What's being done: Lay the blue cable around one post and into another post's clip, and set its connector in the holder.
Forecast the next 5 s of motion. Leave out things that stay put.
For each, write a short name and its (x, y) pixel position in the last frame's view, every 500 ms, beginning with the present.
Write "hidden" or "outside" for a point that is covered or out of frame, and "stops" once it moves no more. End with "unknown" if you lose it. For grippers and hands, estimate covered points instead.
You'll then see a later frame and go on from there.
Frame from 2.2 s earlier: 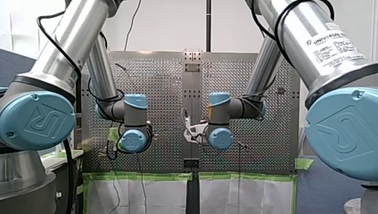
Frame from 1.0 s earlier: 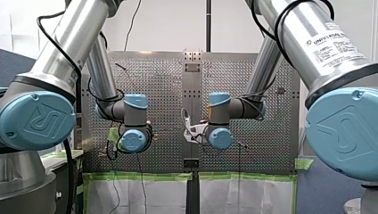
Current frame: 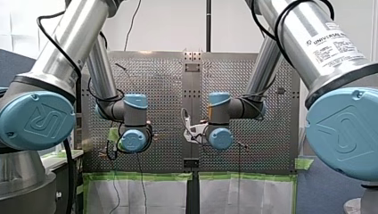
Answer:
blue cable: (145, 154) (145, 154) (146, 156) (146, 156) (146, 156) (146, 154) (148, 145) (152, 130) (150, 119) (144, 107) (134, 98)
robot's left gripper: (148, 130) (149, 130) (151, 134) (151, 134) (151, 134) (150, 133) (148, 115) (149, 92) (148, 70) (140, 52) (130, 42)
robot's right gripper: (205, 127) (205, 127) (205, 127) (203, 128) (196, 129) (199, 125) (197, 105) (196, 78) (196, 53) (187, 59) (180, 53)

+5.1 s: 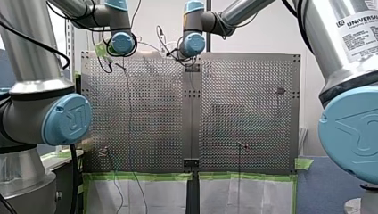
blue cable: (132, 97) (128, 97) (120, 98) (116, 99) (112, 99) (110, 101) (110, 105) (111, 109) (115, 111) (119, 110) (124, 110)
robot's left gripper: (128, 40) (122, 47) (116, 53) (108, 55) (106, 49) (105, 56) (104, 65) (108, 72) (108, 73) (111, 73) (113, 73)
robot's right gripper: (178, 55) (168, 59) (162, 58) (156, 57) (152, 49) (149, 53) (154, 49) (161, 59) (180, 69) (199, 61) (205, 70)

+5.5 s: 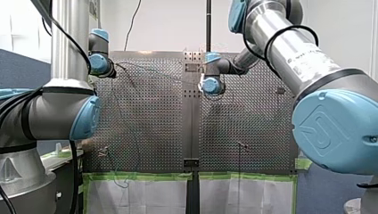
blue cable: (129, 110) (135, 114) (139, 118) (145, 123) (152, 124) (159, 125) (163, 124) (169, 116) (173, 116) (170, 123) (167, 130)
robot's right gripper: (222, 89) (234, 119) (238, 144) (231, 160) (245, 164) (257, 152) (271, 146) (283, 151) (293, 153) (269, 144) (260, 150)

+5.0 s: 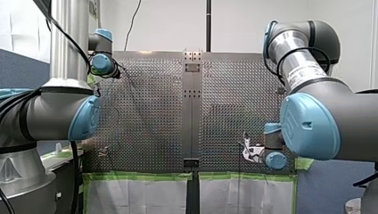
robot's left gripper: (117, 73) (117, 73) (117, 73) (117, 73) (118, 73) (118, 73) (119, 73) (119, 75) (118, 80) (110, 75) (106, 52)
robot's right gripper: (260, 150) (268, 163) (264, 164) (262, 154) (262, 152) (270, 151) (270, 145) stops

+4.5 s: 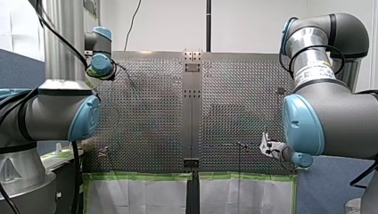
robot's left gripper: (110, 75) (106, 52) (112, 39) (118, 40) (120, 44) (120, 50) (119, 50) (113, 52) stops

